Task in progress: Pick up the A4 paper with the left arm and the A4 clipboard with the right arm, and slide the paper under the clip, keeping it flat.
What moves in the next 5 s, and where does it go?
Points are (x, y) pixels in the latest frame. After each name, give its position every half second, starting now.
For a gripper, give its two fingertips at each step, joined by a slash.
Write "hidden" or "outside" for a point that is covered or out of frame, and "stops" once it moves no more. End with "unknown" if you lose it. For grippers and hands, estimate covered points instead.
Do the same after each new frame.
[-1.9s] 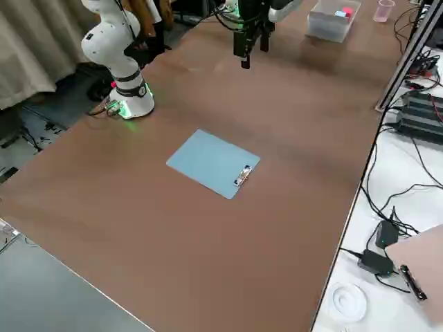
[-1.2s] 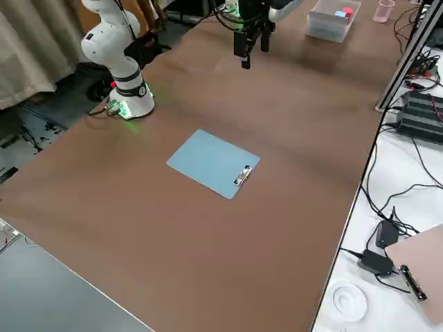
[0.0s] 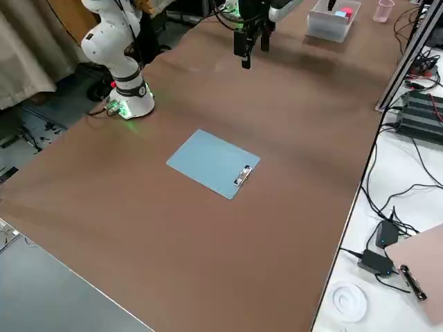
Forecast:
light blue clipboard: (213, 163) (213, 163) (213, 163) (213, 163) (213, 163) (214, 164) (215, 164) (215, 165) (216, 163) (217, 157) (218, 150)
white A4 paper sheet: (330, 21) (330, 21) (330, 21) (330, 21) (330, 19) (331, 14) (333, 9) stops
robot's left gripper: (330, 9)/outside (324, 20)/(329, 8) (323, 22)/(327, 13) (324, 21)/(326, 16) (327, 16)/(327, 16) outside outside outside stops
robot's right gripper: (247, 67)/(264, 52) (237, 75)/(262, 66) (225, 120)/(252, 116) (229, 149)/(252, 152) (232, 166)/(251, 171) (234, 172)/(252, 178) (238, 172)/(252, 177) (239, 173)/(251, 177) (239, 173)/(251, 177) (242, 174)/(249, 177) (245, 175)/(246, 176)

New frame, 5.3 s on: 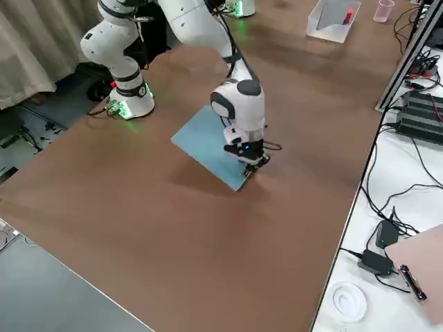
light blue clipboard: (219, 147) (237, 119) (254, 92) (272, 64) (274, 65) (275, 66) (277, 68) (278, 72) (279, 75) stops
white A4 paper sheet: (334, 10) (335, 10) (335, 11) (336, 11) (335, 11) (335, 11) (335, 11) (335, 11) (335, 11) (329, 23) (319, 42)
robot's right gripper: (253, 169)/(254, 170) (278, 141)/(279, 141) (297, 98)/(298, 99) (301, 80)/(302, 80) (304, 71)/(305, 71) (304, 72)/(305, 72) (303, 72)/(314, 70) (299, 75)/(315, 73) (297, 69)/(315, 67) (306, 67)/(327, 62) (291, 72)/(311, 65)

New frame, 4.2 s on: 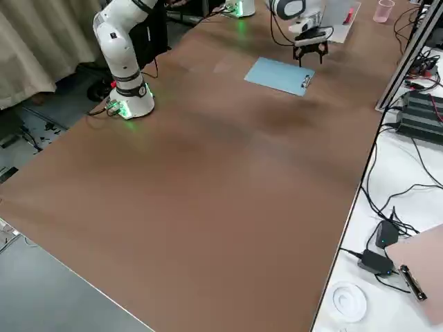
white A4 paper sheet: (335, 11) (325, 30) (315, 50) (305, 59) (296, 62) (291, 65) (288, 68) (290, 70) (291, 72) stops
robot's left gripper: outside outside (328, 12)/(328, 11) (309, 28)/(308, 28) (298, 35)/(297, 35) (287, 41)/(287, 41) (287, 44)/(287, 44) (292, 44)/(292, 44) (292, 47)/(292, 47) (292, 50)/(291, 50) (290, 51)/(290, 51)
robot's right gripper: (301, 66)/(320, 63) (302, 70)/(323, 64) (282, 72)/(301, 64) (262, 61)/(278, 47) (251, 54)/(267, 39) (251, 52)/(267, 37) (249, 52)/(264, 38) (248, 51)/(263, 37) (240, 51)/(255, 36) stops

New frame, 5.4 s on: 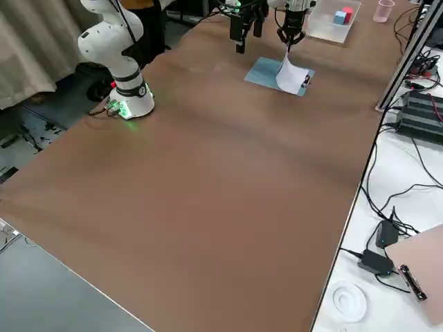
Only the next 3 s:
white A4 paper sheet: (289, 74) (284, 74) (278, 75) (274, 75) stops
robot's left gripper: (290, 51)/(289, 51) (294, 52)/(286, 50) (296, 49)/(278, 45) (294, 32)/(278, 26) (315, 18)/(301, 12) outside outside

